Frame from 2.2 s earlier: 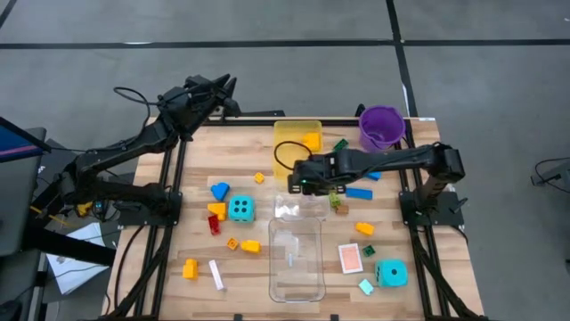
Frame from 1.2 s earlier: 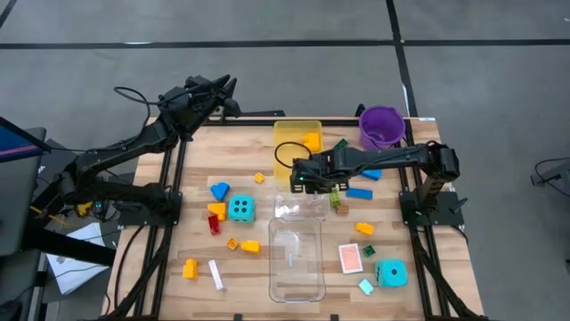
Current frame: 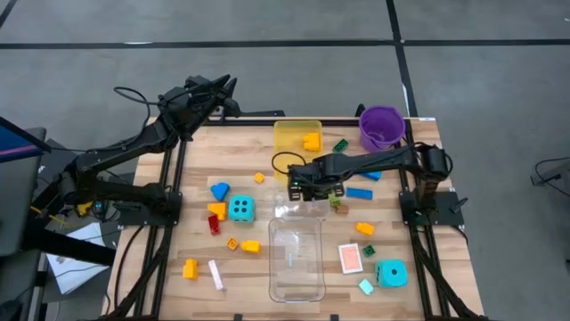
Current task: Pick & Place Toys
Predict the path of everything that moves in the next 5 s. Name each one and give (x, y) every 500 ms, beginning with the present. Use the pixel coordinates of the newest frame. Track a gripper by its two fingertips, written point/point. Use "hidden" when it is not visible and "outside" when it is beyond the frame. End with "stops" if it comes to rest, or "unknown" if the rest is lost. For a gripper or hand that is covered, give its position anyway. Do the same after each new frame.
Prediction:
robot's left gripper: (231, 75)/(236, 78) (231, 75)/(237, 78) (231, 74)/(236, 77) (231, 74)/(236, 77) (231, 74)/(236, 78) (231, 75)/(237, 78) (240, 82)/(245, 86) (259, 116)/(260, 123) (251, 149)/(248, 164) (233, 182)/(227, 204) (227, 249)/(212, 264)
robot's right gripper: (309, 198)/(312, 197) (310, 199)/(314, 199) (312, 199)/(316, 199) (311, 199)/(317, 198) (307, 196)/(317, 194) (311, 172)/(321, 171) (328, 166)/(338, 161) (346, 164)/(356, 158) (352, 157)/(363, 149) (353, 156)/(364, 149) (352, 161)/(363, 154)

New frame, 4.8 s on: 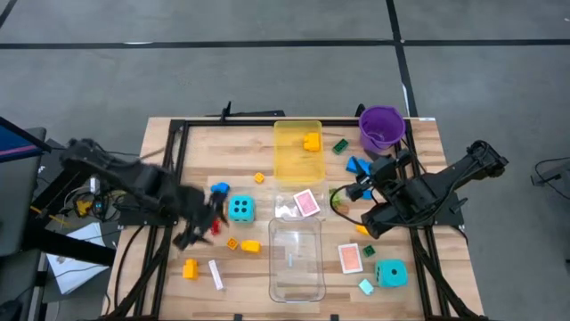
lilac playing card box: (216, 275) (216, 275) (215, 277) (215, 283) (213, 286) stops
robot's left gripper: (228, 230)/(214, 247) (224, 263)/(209, 277) (224, 255)/(210, 269) (224, 260)/(211, 275) (232, 253)/(220, 268) (230, 264)/(218, 280) (223, 270)/(205, 289) (216, 275)/(196, 290) (217, 275)/(197, 289) (219, 276)/(198, 291) (214, 278)/(198, 290)
robot's right gripper: (353, 158)/(363, 151) (352, 165)/(362, 157) (352, 165)/(362, 158) (352, 165)/(362, 158) (352, 165)/(362, 158) (352, 167)/(362, 159) (350, 169)/(360, 161) (345, 176)/(354, 169) stops

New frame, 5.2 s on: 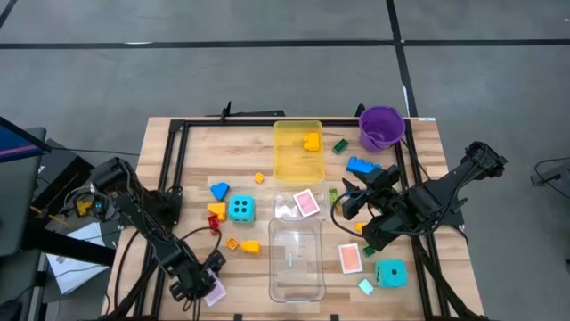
lilac playing card box: (211, 289) (218, 276) (245, 234) (279, 193) (288, 191) (288, 194) (288, 196) (289, 200) stops
robot's left gripper: (214, 278)/(198, 291) (221, 268)/(208, 286) (250, 218)/(245, 239) (282, 186)/(279, 205) (291, 182)/(291, 199) (287, 190)/(286, 206) (286, 190)/(285, 207) (288, 188)/(287, 206) (289, 188)/(287, 207) (284, 176)/(281, 197) (252, 197)/(241, 219)

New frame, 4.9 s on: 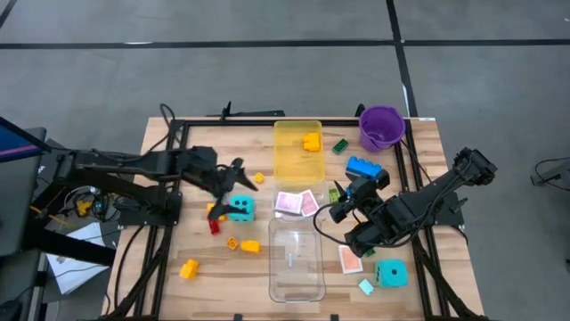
yellow toy block: (250, 246) (250, 246) (250, 246) (250, 246) (250, 246) (250, 246) (251, 246) (251, 245) (252, 232) (263, 196) (281, 150)
robot's left gripper: (257, 192)/(248, 214) (245, 216)/(231, 237) (246, 241)/(229, 261) (254, 237)/(244, 256) (258, 239)/(249, 258) (258, 237)/(250, 256) (256, 241)/(252, 251) (255, 242)/(252, 250) (251, 236)/(247, 245) (262, 189)/(262, 199) (280, 145)/(281, 154)

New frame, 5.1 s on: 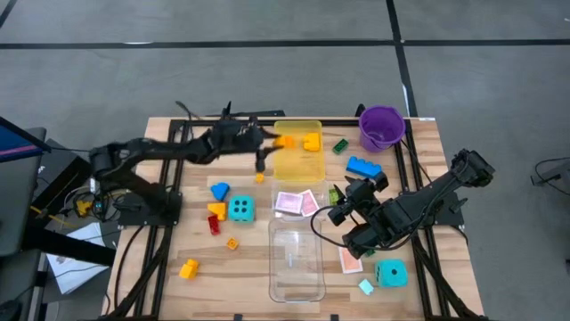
yellow toy block: (284, 141) (288, 128) (284, 127) (283, 126) (286, 133) (291, 143) stops
robot's left gripper: (282, 138)/(284, 146) (288, 122)/(288, 129) (282, 119)/(283, 125) (283, 121)/(284, 127) (284, 118)/(285, 126) (283, 112)/(284, 121) (259, 123)/(259, 134) (236, 153)/(236, 169) (219, 193)/(222, 209) (213, 196)/(221, 210) (217, 201)/(222, 217)

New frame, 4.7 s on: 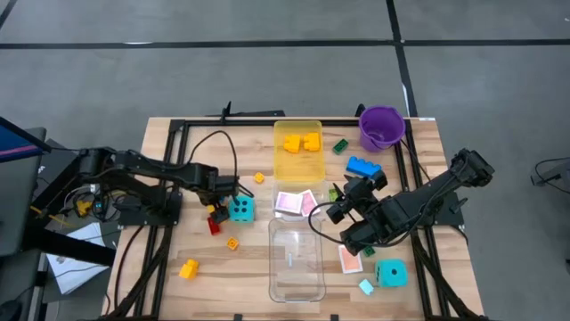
yellow sloped toy block: (217, 210) (217, 210) (219, 214) (221, 215) (221, 214) (221, 213) (224, 203) (227, 190) (261, 161) (278, 133) (287, 118)
robot's left gripper: (213, 199)/(220, 214) (220, 201)/(222, 219) (223, 205)/(222, 227) (221, 205)/(221, 226) (222, 208)/(222, 223) (222, 208)/(222, 222) (219, 205)/(220, 219) (233, 181)/(236, 196) (266, 152)/(271, 167) (284, 128)/(291, 139) (289, 115)/(295, 124)

